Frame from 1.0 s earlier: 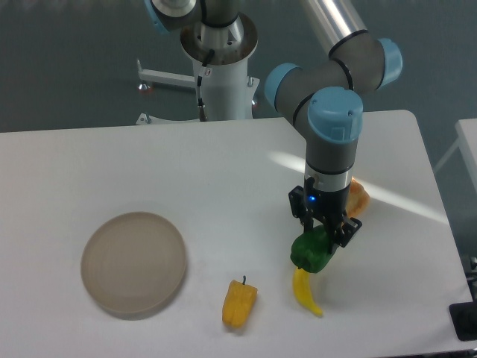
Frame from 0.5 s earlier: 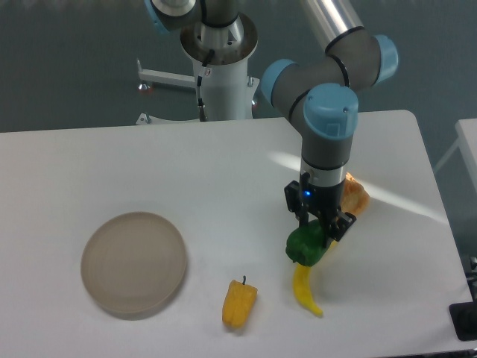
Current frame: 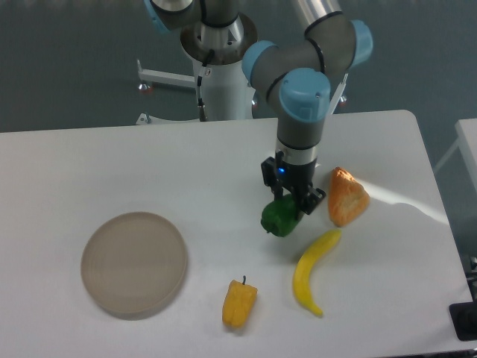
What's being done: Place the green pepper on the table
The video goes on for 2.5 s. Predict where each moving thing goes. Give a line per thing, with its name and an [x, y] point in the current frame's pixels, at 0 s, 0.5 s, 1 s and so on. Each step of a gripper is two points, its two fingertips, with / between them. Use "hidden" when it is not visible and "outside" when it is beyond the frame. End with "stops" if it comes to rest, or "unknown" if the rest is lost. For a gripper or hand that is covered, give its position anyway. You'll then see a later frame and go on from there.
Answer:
green pepper: [282, 216] [250, 198] [217, 218] [217, 223] [219, 225] [223, 226]
gripper: [293, 213]/[282, 205] [264, 193]/[254, 186] [227, 217]/[216, 210] [229, 221]/[218, 214] [230, 223]/[219, 215] [249, 227]/[217, 207]

